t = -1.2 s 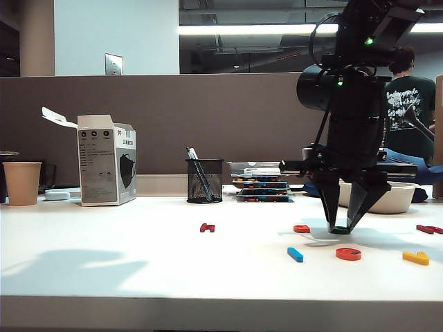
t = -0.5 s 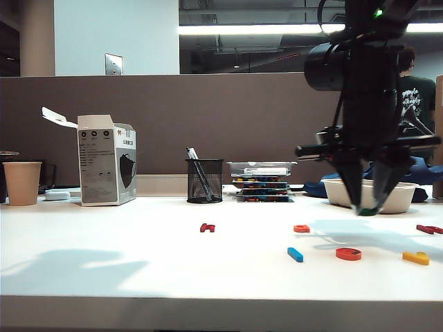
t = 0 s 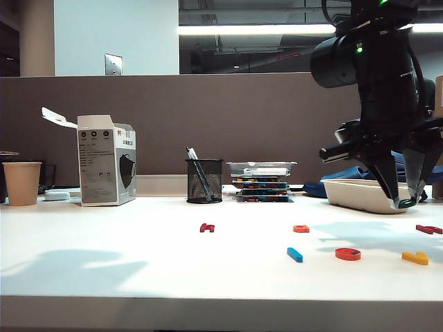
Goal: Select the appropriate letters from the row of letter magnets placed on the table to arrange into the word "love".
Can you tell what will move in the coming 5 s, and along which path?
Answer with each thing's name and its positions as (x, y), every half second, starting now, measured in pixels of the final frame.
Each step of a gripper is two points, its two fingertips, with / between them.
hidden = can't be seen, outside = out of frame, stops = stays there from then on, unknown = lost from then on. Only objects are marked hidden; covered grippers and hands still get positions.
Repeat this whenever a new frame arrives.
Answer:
green letter magnet: (406, 203) (421, 205) (424, 197) (429, 196) hidden hidden hidden hidden hidden hidden hidden
robot's right gripper: (396, 205)/(414, 201) (412, 209)/(427, 204) (416, 195)/(431, 190) (418, 185)/(435, 183) outside outside outside (413, 194)/(442, 193) (436, 100)/outside outside outside

